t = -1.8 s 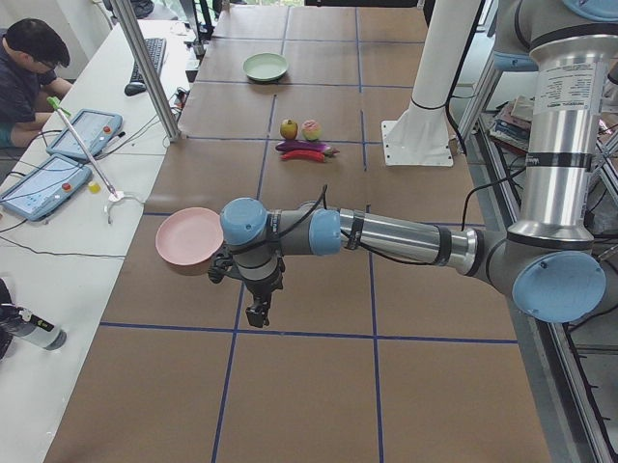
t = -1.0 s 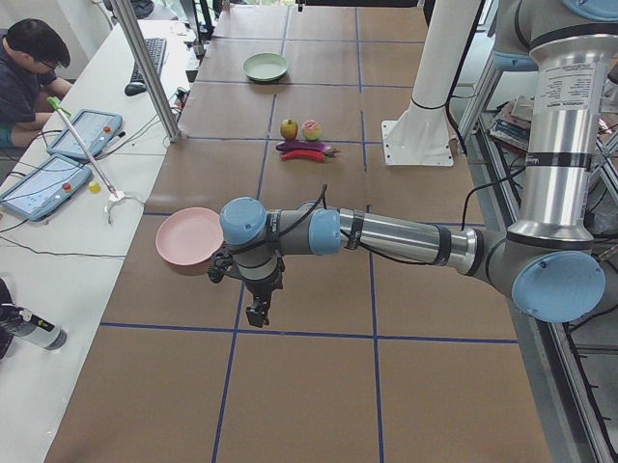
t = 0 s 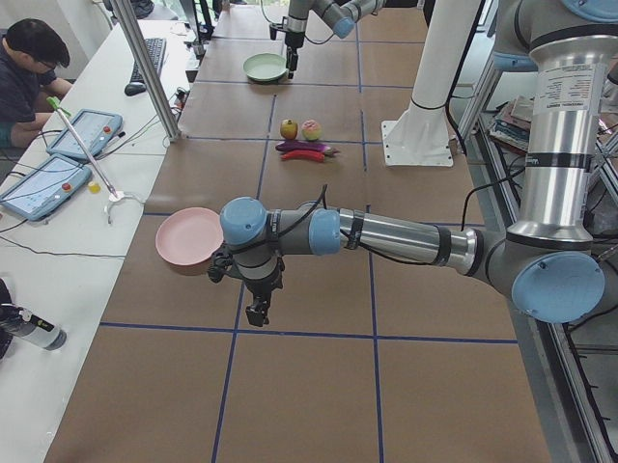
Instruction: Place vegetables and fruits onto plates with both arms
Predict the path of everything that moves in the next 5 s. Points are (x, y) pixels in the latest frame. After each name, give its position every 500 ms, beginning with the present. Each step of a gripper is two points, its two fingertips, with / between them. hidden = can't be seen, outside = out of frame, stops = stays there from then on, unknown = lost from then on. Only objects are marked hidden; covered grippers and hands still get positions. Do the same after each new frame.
pink-green peach: (311, 130) (311, 130) (311, 130) (311, 130) (311, 130) (311, 130) (305, 105) (284, 72) (275, 63) stops
robot's right gripper: (289, 83)/(287, 73) (302, 112)/(300, 99) (306, 129)/(303, 115) (308, 134)/(305, 120) (308, 138)/(306, 124) (310, 140)/(308, 127) (303, 116)/(301, 104) (281, 81)/(277, 70) (270, 70)/(264, 62) (270, 71)/(264, 62) (263, 61)/(257, 52)

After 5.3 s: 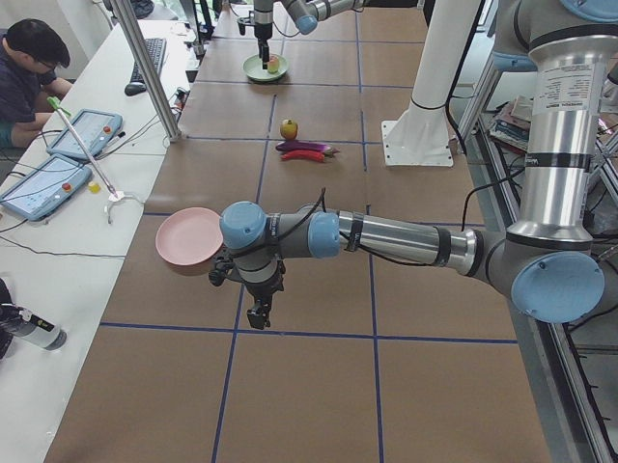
yellow-red pomegranate: (289, 129) (289, 129) (289, 129) (282, 122) (274, 112) (266, 103) (256, 69) stops
robot's left gripper: (267, 324)/(279, 292) (267, 325)/(279, 292) (267, 325)/(279, 292) (267, 325)/(279, 292) (267, 325)/(279, 292) (267, 324)/(279, 291) (268, 325)/(280, 293) (268, 326)/(280, 293) (268, 325)/(280, 293) (259, 317)/(274, 286) (235, 298)/(256, 271)
robot's right gripper: (263, 73)/(260, 62) (278, 117)/(277, 104) (283, 132)/(282, 118) (288, 139)/(287, 124) (287, 139)/(286, 126) (266, 114)/(266, 104) (255, 77)/(251, 67) (256, 67)/(251, 59) (254, 61)/(248, 51) (254, 36)/(252, 26) (286, 16)/(286, 7)

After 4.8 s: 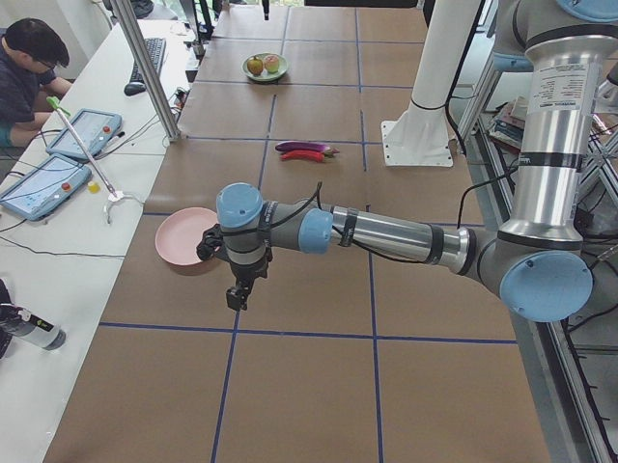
purple eggplant: (306, 147) (306, 147) (306, 147) (306, 147) (306, 147) (306, 146) (305, 144) (305, 142) (298, 143) (258, 155) (221, 182)
robot's left gripper: (243, 306)/(262, 278) (232, 283)/(250, 255) (249, 218)/(261, 195) (281, 171)/(289, 154) (291, 146)/(293, 131) (291, 146)/(292, 132) (291, 150)/(292, 138) (292, 148)/(292, 143) (287, 140)/(288, 135) (253, 143)/(253, 137) (196, 189)/(198, 184)
robot's right gripper: (267, 23)/(265, 14) (303, 12)/(302, 3) stops

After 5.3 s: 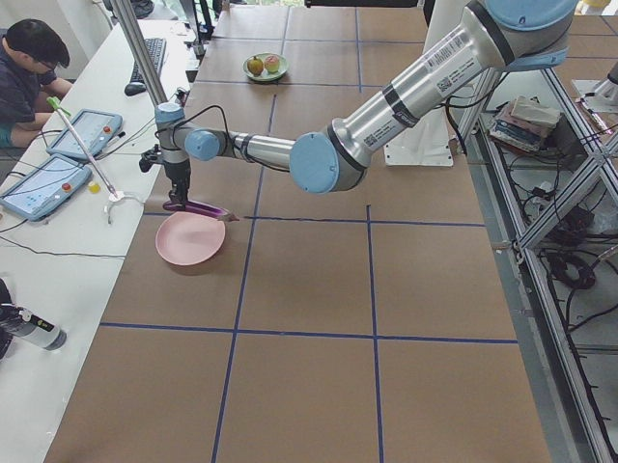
purple eggplant: (199, 209) (201, 216) (204, 222) stops
red chili pepper: hidden hidden hidden hidden (303, 155) (303, 155) (297, 158) (246, 176) (195, 194) (186, 216) (183, 239)
robot's left gripper: (183, 210)/(186, 204) (183, 214)/(188, 204) (185, 199)/(194, 183) (243, 168)/(247, 150) (296, 159)/(300, 143) (314, 164)/(319, 148) (317, 160)/(318, 155) (285, 159)/(286, 154) (216, 197)/(217, 192) (191, 222)/(196, 214) (187, 232)/(199, 212)

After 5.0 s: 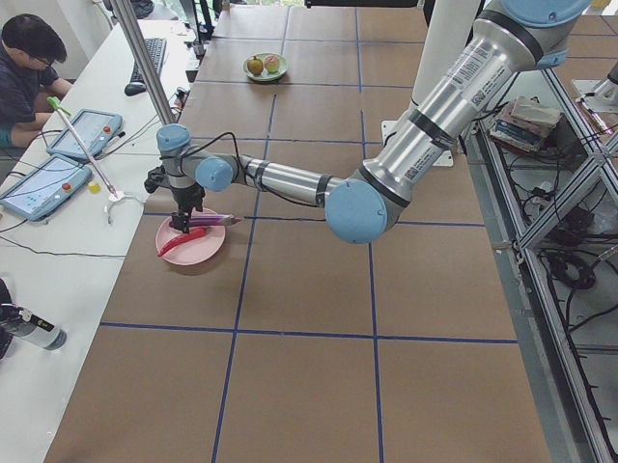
robot's left gripper: (187, 233)/(200, 213) (206, 254)/(221, 230) (250, 292)/(262, 262) (275, 317)/(284, 285) (281, 328)/(291, 295) (288, 332)/(296, 298) stops

